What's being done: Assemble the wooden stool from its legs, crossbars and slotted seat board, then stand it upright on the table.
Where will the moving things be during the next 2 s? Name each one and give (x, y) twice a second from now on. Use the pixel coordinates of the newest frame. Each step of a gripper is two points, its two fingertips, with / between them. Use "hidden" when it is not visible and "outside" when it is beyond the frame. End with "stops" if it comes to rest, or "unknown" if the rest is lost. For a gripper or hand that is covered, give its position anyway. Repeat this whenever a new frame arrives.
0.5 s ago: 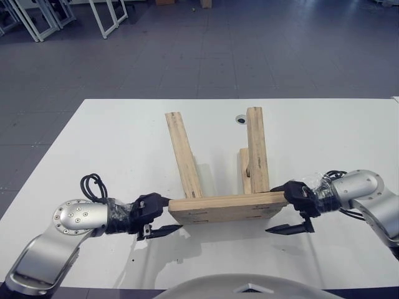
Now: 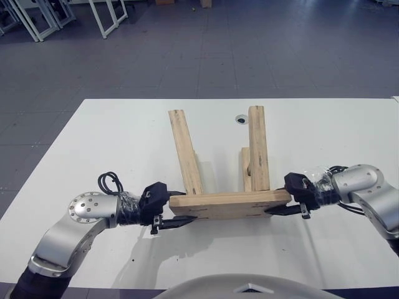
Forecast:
wooden stool: (225, 182) (222, 175) (217, 153) (212, 133) (212, 133)
left gripper: (198, 217)/(186, 194) (189, 199)/(183, 183) (181, 148)/(176, 149) (170, 102)/(166, 120) (134, 107)/(153, 124)
right gripper: (264, 211)/(267, 192) (262, 201)/(266, 185) (258, 149)/(262, 150) (260, 95)/(260, 118) (305, 99)/(280, 117)

